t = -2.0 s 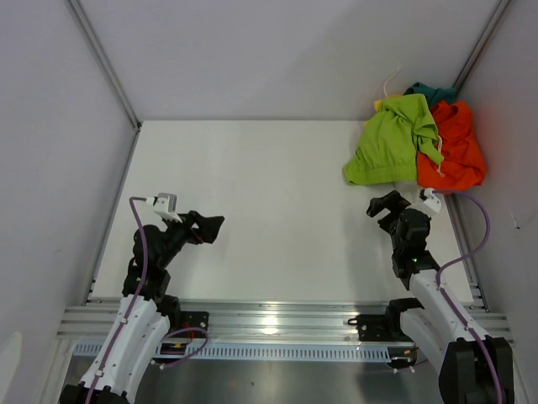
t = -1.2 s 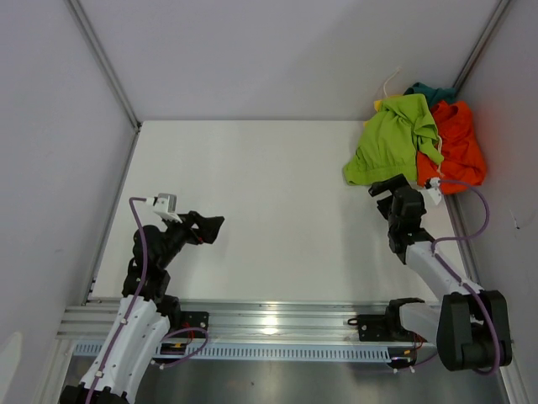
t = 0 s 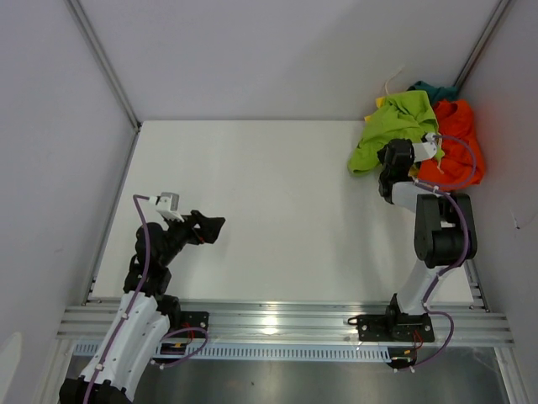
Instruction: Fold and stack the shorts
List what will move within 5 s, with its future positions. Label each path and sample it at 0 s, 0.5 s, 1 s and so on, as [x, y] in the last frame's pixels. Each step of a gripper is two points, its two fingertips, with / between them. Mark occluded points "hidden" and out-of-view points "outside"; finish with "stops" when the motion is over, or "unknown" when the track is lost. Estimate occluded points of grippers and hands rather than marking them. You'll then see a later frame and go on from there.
lime green shorts: [395, 132] [401, 118] [413, 86] [376, 102] [312, 157] [298, 214] [310, 224] stops
robot's left gripper: [201, 217]/[223, 218] [201, 216]/[223, 218] [200, 214]/[222, 217] [198, 213]/[220, 216] [183, 202]/[207, 204] [178, 201]/[203, 204] [194, 208]/[216, 212] [204, 213]/[224, 216] stops
robot's right gripper: [389, 146]/[389, 146] [416, 92]/[416, 92] [452, 15]/[452, 15] [428, 34]/[428, 34] [303, 107]/[303, 107] [338, 183]/[341, 188] [340, 201]/[362, 213] [320, 237]/[342, 234] [318, 244]/[337, 234] [326, 245]/[337, 237] [329, 239]/[329, 239]

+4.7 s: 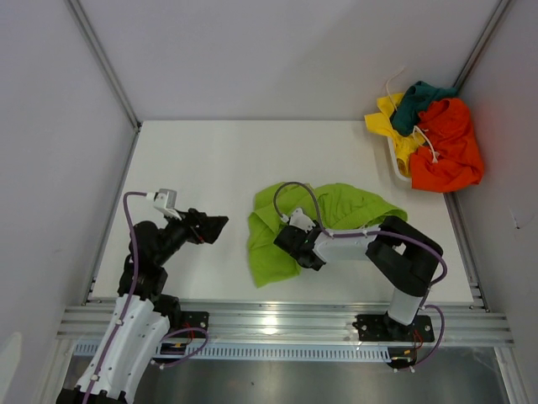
lime green shorts: [313, 224] [310, 224] [307, 224] [304, 226] [303, 225] [303, 224] [303, 224] [303, 223] [305, 215] [285, 210] [259, 214]
robot's left gripper: [207, 214]/[226, 217] [212, 214]/[231, 217] [211, 216]/[228, 216] [229, 223]/[250, 230] [253, 253]/[274, 271] [255, 264]/[273, 282] [256, 271]/[271, 290] [266, 277]/[266, 277] [241, 224]/[241, 224] [210, 167]/[210, 167] [149, 120]/[149, 120]
robot's right gripper: [330, 241]/[334, 238] [324, 231]/[324, 231] [347, 215]/[347, 215] [350, 220]/[350, 220] [354, 214]/[354, 214] [355, 213]/[355, 213] [355, 212]/[355, 212] [355, 213]/[355, 213] [350, 220]/[350, 220] [328, 203]/[328, 203] [317, 211]/[317, 211]

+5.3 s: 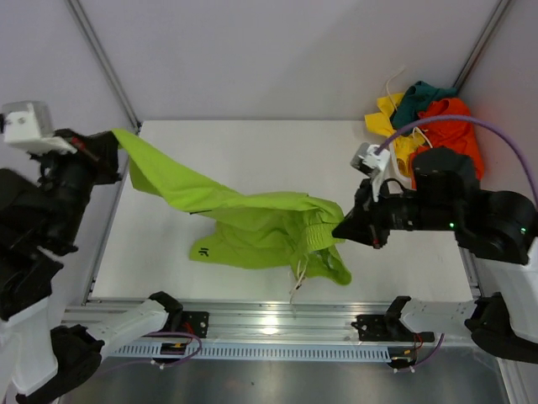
lime green shorts: [248, 219] [234, 224] [250, 199] [212, 201] [219, 227] [249, 217] [267, 194] [272, 186] stops
robot's left gripper: [115, 129]/[115, 129] [81, 136]/[81, 136] [164, 110]/[164, 110] [97, 117]/[97, 117] [90, 100]/[90, 100] [199, 145]/[199, 145] [204, 119]/[204, 119] [193, 118]/[218, 106] [194, 159]/[220, 148] [199, 209]/[225, 200] [198, 221]/[224, 215]
robot's right gripper: [331, 229]/[331, 229] [321, 249]/[321, 249] [324, 191]/[324, 191] [305, 208]/[305, 208] [302, 205]/[302, 205] [309, 199]/[309, 199] [330, 159]/[331, 159] [344, 155]/[369, 147] [340, 180]/[361, 179] [339, 203]/[354, 205] [342, 200]/[360, 204]

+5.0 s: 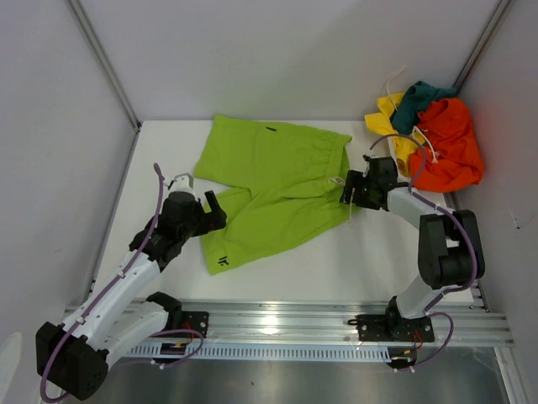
lime green shorts: [272, 185] [272, 185] [272, 185] [266, 188] [258, 192] [246, 204] [241, 205] [240, 205] [240, 207] [240, 209] [245, 210]
robot's left gripper: [198, 221]/[224, 215] [200, 211]/[227, 204] [202, 201]/[229, 194] [207, 191]/[234, 184] [217, 173]/[244, 167] [233, 162]/[260, 158] [283, 180]/[308, 183] [311, 173]/[334, 177] [314, 191]/[335, 191] [317, 197]/[334, 196] [324, 196]/[326, 196]
robot's right gripper: [342, 200]/[360, 203] [339, 194]/[360, 197] [334, 195]/[349, 197] [335, 199]/[353, 201] [329, 213]/[343, 214] [285, 255]/[302, 249] [297, 254]/[315, 252] [298, 255]/[313, 255] [299, 259]/[306, 260] [297, 271]/[297, 271] [295, 277]/[295, 277]

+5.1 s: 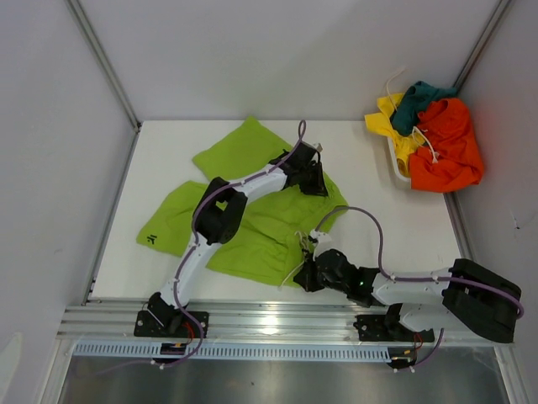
lime green shorts: [245, 210] [248, 206] [250, 203] [242, 200] [238, 200] [238, 199] [238, 199] [238, 199] [246, 197] [261, 196] [261, 196]
robot's left gripper: [325, 195]/[327, 195] [327, 194]/[328, 194] [327, 193]/[328, 193] [316, 184]/[331, 180] [293, 157]/[314, 149] [261, 146]/[286, 138] [213, 170]/[239, 163] [200, 187]/[226, 179] [191, 200]/[217, 192] [190, 217]/[216, 209] [182, 224]/[207, 214]
robot's right gripper: [294, 279]/[294, 279] [290, 290]/[290, 290] [281, 307]/[281, 307] [279, 292]/[292, 285] [276, 282]/[295, 282] [270, 270]/[290, 280] [280, 259]/[293, 276] [286, 256]/[298, 271] [312, 258]/[312, 258] [342, 226]/[349, 242] [329, 233]/[340, 251]

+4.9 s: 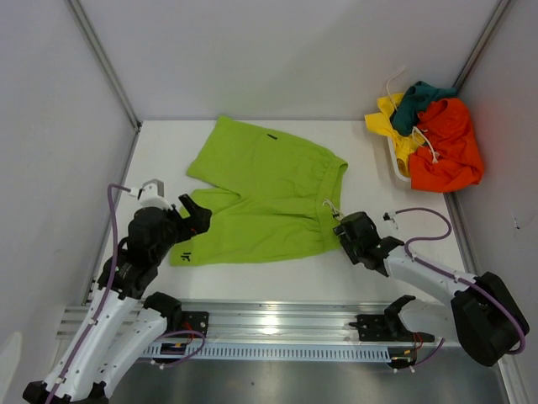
lime green shorts: [261, 196] [261, 196] [257, 191] [259, 186] [259, 185] [259, 185] [260, 186] [263, 186] [265, 190] [267, 197] [269, 202]
robot's left gripper: [183, 220]/[209, 211] [181, 229]/[206, 216] [175, 231]/[199, 216] [180, 240]/[204, 224] [193, 265]/[212, 246] [199, 260]/[211, 243] [195, 257]/[201, 248] [195, 251]/[199, 244] [192, 242]/[192, 242] [179, 230]/[179, 230] [176, 209]/[176, 209]
robot's right gripper: [336, 229]/[347, 247] [324, 234]/[334, 253] [327, 238]/[328, 241] [332, 227]/[332, 227] [334, 225]/[334, 225] [331, 228]/[331, 228] [332, 230]/[332, 230] [335, 233]/[335, 233] [335, 239]/[335, 239] [328, 260]/[328, 260] [333, 249]/[333, 249]

